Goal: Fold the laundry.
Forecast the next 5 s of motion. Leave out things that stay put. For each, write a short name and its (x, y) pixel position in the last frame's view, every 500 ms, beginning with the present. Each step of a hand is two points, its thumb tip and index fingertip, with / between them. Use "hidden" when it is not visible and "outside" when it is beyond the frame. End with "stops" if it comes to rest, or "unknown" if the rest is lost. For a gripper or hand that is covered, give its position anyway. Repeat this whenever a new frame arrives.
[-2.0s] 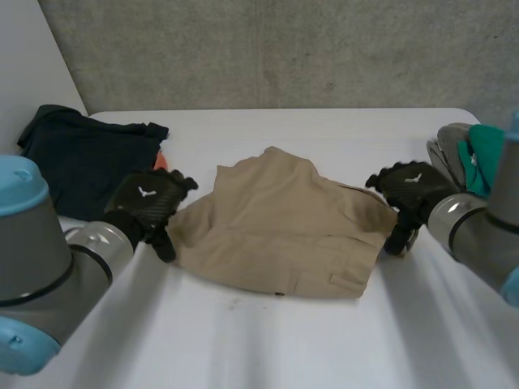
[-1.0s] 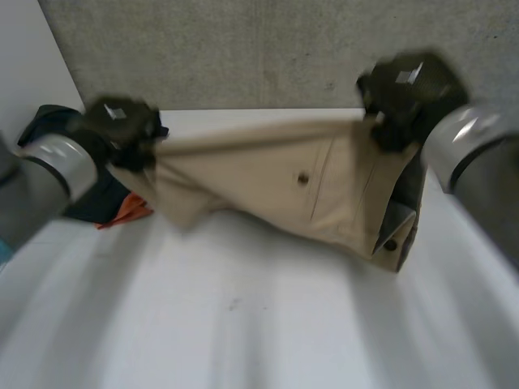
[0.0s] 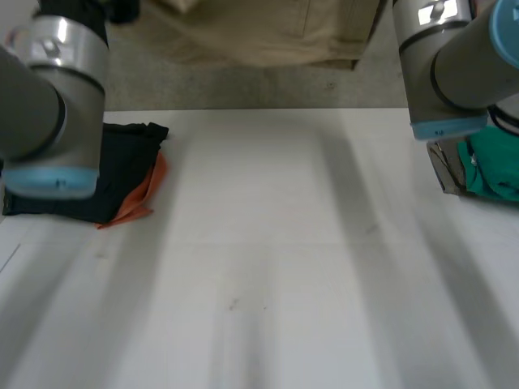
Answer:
khaki shorts: (247, 20) (247, 90) (247, 159) (247, 215) (255, 162) (251, 199) (253, 212) (255, 225) (255, 225) (256, 227) (257, 156)
left robot hand: (130, 15)/(134, 0) (138, 118)/(148, 88) (147, 220)/(163, 177) (157, 297)/(174, 251) (97, 131)/(114, 89) (154, 122)/(160, 99) (158, 195)/(171, 155) (162, 269)/(182, 211) (174, 229)/(190, 188) (182, 223)/(193, 201) (148, 116)/(158, 91)
right robot hand: outside outside outside (354, 253)/(332, 209) (408, 75)/(392, 45) (354, 119)/(345, 93) (352, 190)/(334, 153) (349, 262)/(324, 213) (344, 212)/(325, 175) (332, 227)/(319, 205) (371, 103)/(358, 79)

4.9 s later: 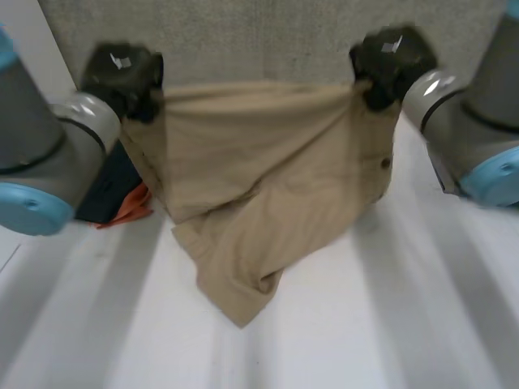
khaki shorts: (258, 170) (251, 101) (229, 219) (229, 245) (229, 245) (230, 241) (233, 220) (259, 211) (263, 104) (254, 153) (266, 226)
left robot hand: (148, 116)/(158, 91) outside (135, 100)/(135, 77) (127, 246)/(141, 185) (143, 387)/(170, 323) (146, 363)/(168, 311) (119, 277)/(131, 242) (129, 176)/(136, 156) outside (153, 178)/(164, 159) (155, 294)/(174, 259)
right robot hand: (371, 103)/(358, 79) outside (306, 126)/(295, 91) (358, 222)/(312, 165) (355, 272)/(317, 234) (352, 265)/(321, 235) (386, 211)/(363, 189) (393, 166)/(376, 148) outside (366, 154)/(351, 131) (383, 275)/(354, 248)

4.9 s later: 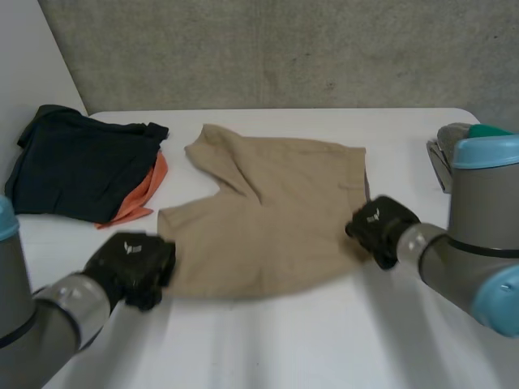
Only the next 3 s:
khaki shorts: (266, 215) (268, 272) (268, 270) (258, 269) stops
left robot hand: (154, 301)/(168, 276) (157, 264)/(201, 190) (203, 203)/(218, 185) (155, 222)/(167, 201) (179, 224)/(195, 195) (154, 244)/(173, 202) (129, 265)/(151, 209)
right robot hand: (379, 262)/(352, 233) (397, 330)/(361, 306) (384, 322)/(348, 293) (383, 321)/(346, 292) (383, 315)/(345, 284) (375, 298)/(345, 272) (367, 281)/(345, 259)

